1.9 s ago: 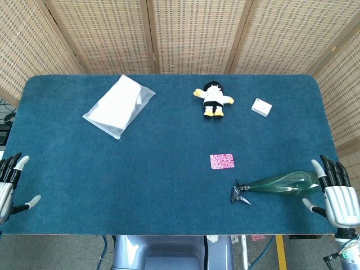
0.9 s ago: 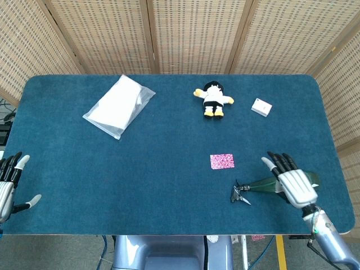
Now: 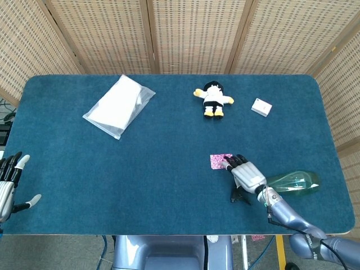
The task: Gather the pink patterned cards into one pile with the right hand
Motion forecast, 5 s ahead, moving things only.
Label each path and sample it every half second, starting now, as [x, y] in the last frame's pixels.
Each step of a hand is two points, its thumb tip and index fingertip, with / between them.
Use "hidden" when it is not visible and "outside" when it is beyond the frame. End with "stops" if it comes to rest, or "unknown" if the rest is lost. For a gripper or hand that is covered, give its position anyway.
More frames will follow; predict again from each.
pink patterned card: [222, 161] [223, 160] [233, 155] [244, 151] [249, 148] stops
pink patterned card: [222, 161] [222, 161] [227, 158] [227, 158] [227, 158] [227, 160] [227, 166] [217, 182] [213, 188] stops
right robot hand: [235, 184]/[221, 163] [229, 184]/[214, 166] [235, 177]/[223, 158] [242, 174]/[231, 151] [240, 173]/[228, 150] [235, 178]/[222, 157] [230, 186]/[217, 168] [225, 204]/[209, 184] [216, 196]/[201, 172] [222, 179]/[214, 157] [223, 171]/[220, 150]

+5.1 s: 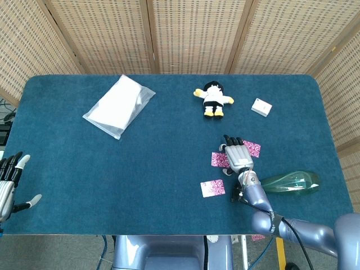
pink patterned card: [222, 160] [222, 160] [222, 160] [222, 160] [222, 160] [222, 160] [223, 159] [219, 165] [215, 183] [215, 188] [218, 188]
right robot hand: [223, 170]/[220, 150] [222, 169]/[219, 150] [224, 169]/[221, 151] [223, 168]/[220, 152] [223, 168]/[220, 152] [223, 168]/[220, 152] [224, 167]/[221, 152] [220, 173]/[217, 157] [219, 189]/[213, 174] [219, 195]/[211, 181] [222, 195]/[214, 181]

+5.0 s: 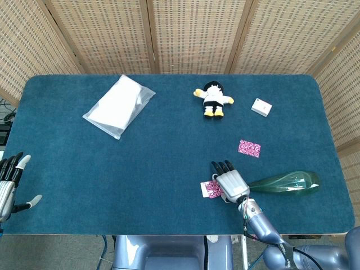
right robot hand: [222, 195]/[214, 181] [223, 197]/[213, 179] [222, 196]/[212, 178] [228, 168]/[224, 149] [244, 155]/[246, 138] [244, 154]/[248, 137] [245, 155]/[248, 140] stops

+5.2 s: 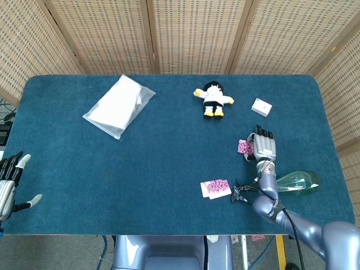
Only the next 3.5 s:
pink patterned card: [249, 148] [235, 154] [221, 171] [219, 186] [219, 189] stops
right robot hand: [245, 154]/[248, 141] [233, 161]/[233, 146] [221, 178]/[218, 163] [221, 193]/[217, 177] [220, 195]/[216, 180] stops

